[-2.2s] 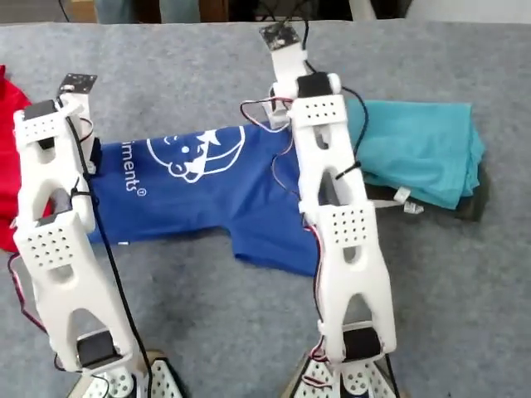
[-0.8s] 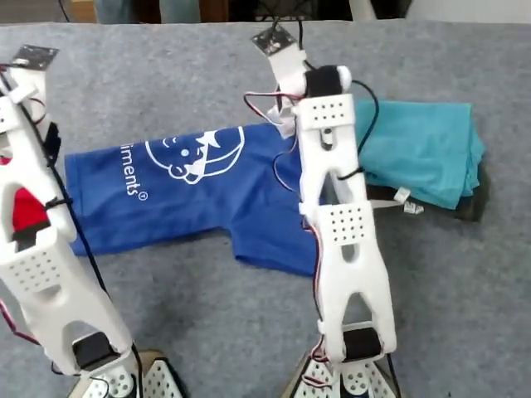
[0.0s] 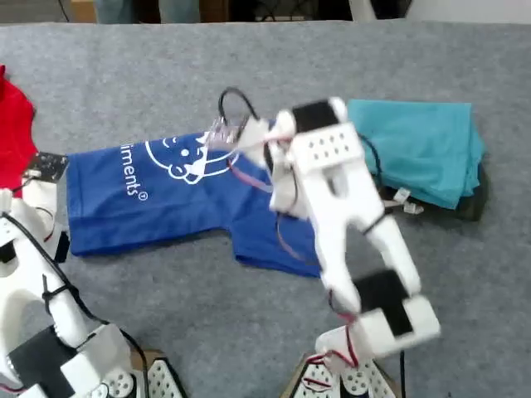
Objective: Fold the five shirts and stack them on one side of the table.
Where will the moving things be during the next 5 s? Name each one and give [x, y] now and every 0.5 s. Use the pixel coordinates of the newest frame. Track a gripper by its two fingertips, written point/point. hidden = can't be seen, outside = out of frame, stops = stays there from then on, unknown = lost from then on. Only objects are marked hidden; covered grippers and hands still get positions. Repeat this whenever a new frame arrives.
blue printed shirt: [205, 191] [205, 191] [205, 191] [202, 188] [192, 184] [186, 182] stops
left gripper: [61, 263]/[51, 265] [64, 272]/[55, 274] [65, 274]/[56, 275] [65, 274]/[56, 275] [65, 274]/[56, 275] [65, 274]/[56, 275] [65, 274]/[56, 275] [66, 276]/[57, 277] [71, 262]/[60, 262] [77, 243]/[64, 242] [83, 225]/[68, 222]
right gripper: [286, 211]/[303, 207] [278, 261]/[295, 256] [279, 264]/[289, 261] [281, 240]/[289, 238] [271, 195]/[278, 193] [258, 163]/[266, 160] [246, 141]/[255, 138] [242, 161]/[256, 154] [244, 159]/[258, 152] [246, 152]/[260, 145] [249, 144]/[262, 137]

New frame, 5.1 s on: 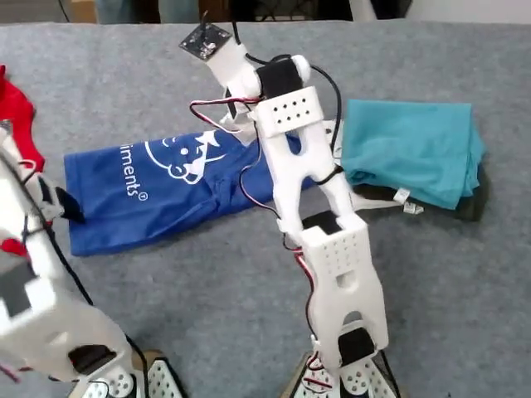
blue printed shirt: [184, 182] [184, 182] [186, 181] [189, 179] [209, 174] [233, 173] [237, 173] stops
left gripper: [85, 221]/[69, 218] [86, 215]/[78, 216] [94, 201]/[89, 203] [107, 182]/[101, 183] [152, 173]/[145, 174] [240, 176]/[233, 175] [274, 163]/[266, 162] [243, 129]/[230, 131] [199, 90]/[181, 96] [77, 154]/[64, 157] [85, 170]/[75, 172]
right gripper: [250, 143]/[262, 136] [259, 147]/[272, 140] [288, 143]/[302, 137] [331, 134]/[345, 129] [428, 127]/[445, 128] outside outside outside [357, 127]/[373, 124] [218, 167]/[231, 159] [254, 135]/[261, 132]

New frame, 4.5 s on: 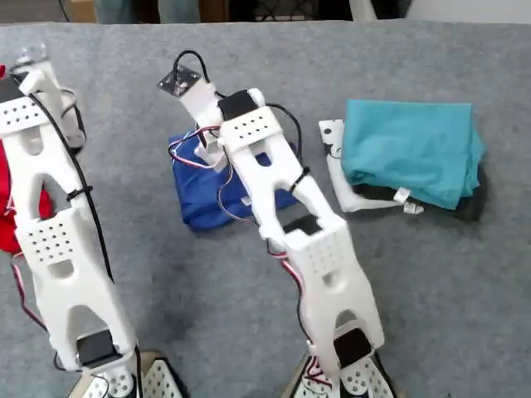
blue printed shirt: [237, 172] [237, 170] [237, 168] [240, 167] [247, 167] [255, 167] [256, 167] [237, 164] stops
left gripper: [77, 154]/[64, 157] [85, 170]/[75, 172] [117, 169]/[106, 170] [175, 157]/[166, 158] [175, 152]/[166, 153] [175, 147]/[165, 149] [212, 160]/[202, 159] [186, 158]/[178, 158] [174, 138]/[165, 138] [136, 138]/[127, 140] [126, 144]/[117, 146]
right gripper: [218, 167]/[231, 159] [254, 135]/[261, 132] [278, 119]/[286, 116] [283, 129]/[294, 125] [285, 130]/[297, 126] [288, 131]/[300, 127] [309, 148]/[324, 145] [307, 174]/[324, 172] [280, 165]/[300, 163] [265, 166]/[284, 165] [267, 163]/[279, 162]

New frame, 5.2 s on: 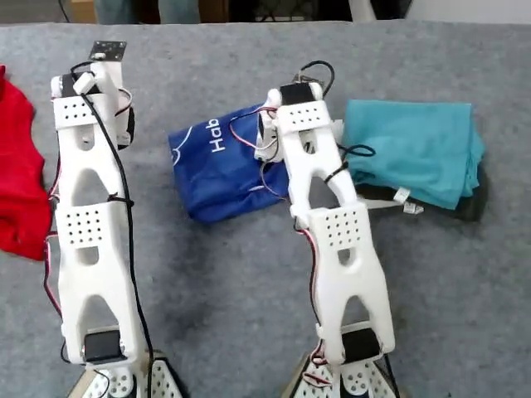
blue printed shirt: [236, 163] [264, 148] [390, 112] [407, 133] [414, 141] stops
left gripper: [125, 147]/[116, 149] [105, 150]/[96, 153] [103, 150]/[94, 153] [102, 151]/[93, 155] [69, 162]/[60, 166] outside outside outside outside outside outside
right gripper: [270, 162]/[278, 161] [299, 134]/[306, 134] [417, 114]/[424, 116] [445, 142]/[452, 144] [440, 132]/[453, 135] [427, 140]/[443, 144] [436, 151]/[451, 156] [453, 145]/[467, 150] [462, 137]/[475, 142] [436, 116]/[452, 120] [422, 105]/[440, 109]

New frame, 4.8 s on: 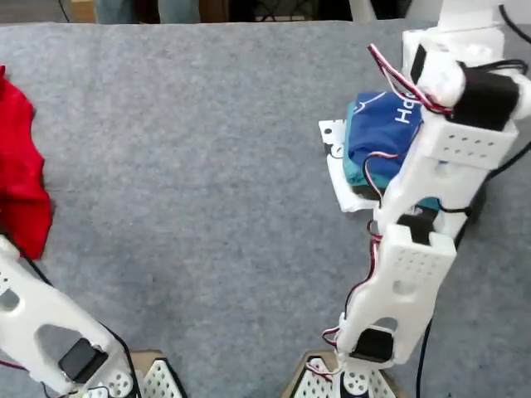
red shirt: [18, 170] [31, 182] [51, 201] [68, 215] [73, 217] stops
left gripper: outside [70, 245]/[61, 249] [100, 259]/[92, 259] [99, 262]/[84, 268] [87, 255]/[65, 261] [89, 250]/[65, 253] [83, 251]/[66, 254] [77, 250]/[66, 254] [86, 242]/[66, 250] stops
right gripper: [421, 103]/[438, 107] [425, 109]/[442, 113] [398, 110]/[416, 113] [368, 108]/[386, 109] [351, 109]/[368, 108] [340, 109]/[358, 108] [340, 109]/[358, 108] [338, 110]/[356, 108] stops

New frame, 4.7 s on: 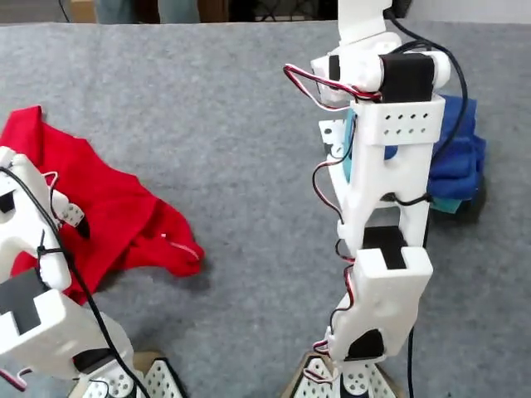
red shirt: [73, 217] [73, 216] [73, 216] [72, 217] [68, 220] [66, 217] [67, 213] [68, 220] [69, 232] [84, 226] [110, 214]
left gripper: [88, 238]/[66, 248] [81, 239]/[66, 246] [74, 241]/[66, 244] outside outside outside outside outside outside outside outside
right gripper: [335, 110]/[353, 109] [335, 110]/[353, 109] [335, 110]/[353, 109] [313, 114]/[331, 111] [196, 177]/[213, 169] [136, 220]/[146, 212] [172, 205]/[179, 200] [189, 203]/[198, 196] [181, 217]/[195, 206] [164, 208]/[176, 199] [213, 171]/[221, 167]

